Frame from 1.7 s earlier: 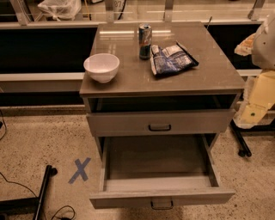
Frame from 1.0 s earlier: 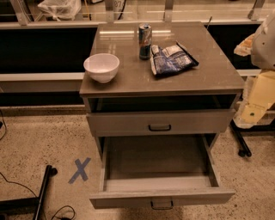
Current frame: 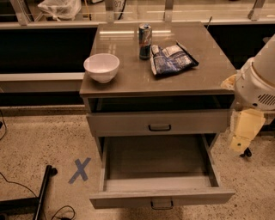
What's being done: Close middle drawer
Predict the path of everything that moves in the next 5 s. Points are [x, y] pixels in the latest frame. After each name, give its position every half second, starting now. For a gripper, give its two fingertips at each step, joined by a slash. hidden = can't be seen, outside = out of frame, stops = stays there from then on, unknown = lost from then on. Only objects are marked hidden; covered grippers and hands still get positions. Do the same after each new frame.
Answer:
robot gripper: [221, 85]/[234, 150] [214, 118]/[225, 179] [215, 127]/[225, 188] [211, 128]/[224, 188] [201, 141]/[217, 199] [192, 154]/[211, 210] [187, 155]/[208, 209] [183, 160]/[197, 211] [180, 164]/[192, 212] [179, 168]/[188, 210] [177, 179]/[182, 203]

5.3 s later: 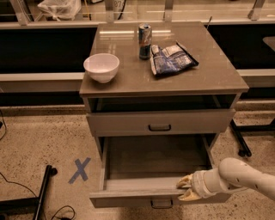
grey drawer with black handle: [160, 172] [160, 170] [160, 170] [160, 170] [160, 170] [160, 170] [160, 170] [160, 168] [159, 162] [158, 161] [158, 156]
robot gripper: [177, 186]/[179, 198] [176, 179]/[181, 201] [177, 165]/[189, 214] [183, 176]/[191, 215] [193, 192]/[201, 218] [197, 204]/[204, 218] [192, 211]/[194, 218] [187, 204]/[188, 210] [186, 200]/[187, 206] [181, 192]/[181, 197] [177, 185]/[177, 189]

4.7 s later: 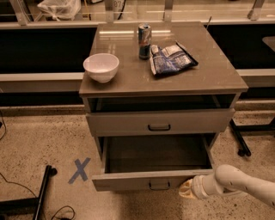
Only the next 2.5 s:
grey drawer with black handle: [158, 160] [157, 154] [157, 149] [156, 144] stops
robot gripper: [179, 190]/[179, 194] [176, 183]/[177, 187] [173, 176]/[174, 180] [171, 168]/[172, 172] [172, 160]/[173, 164] [174, 157]/[175, 161]

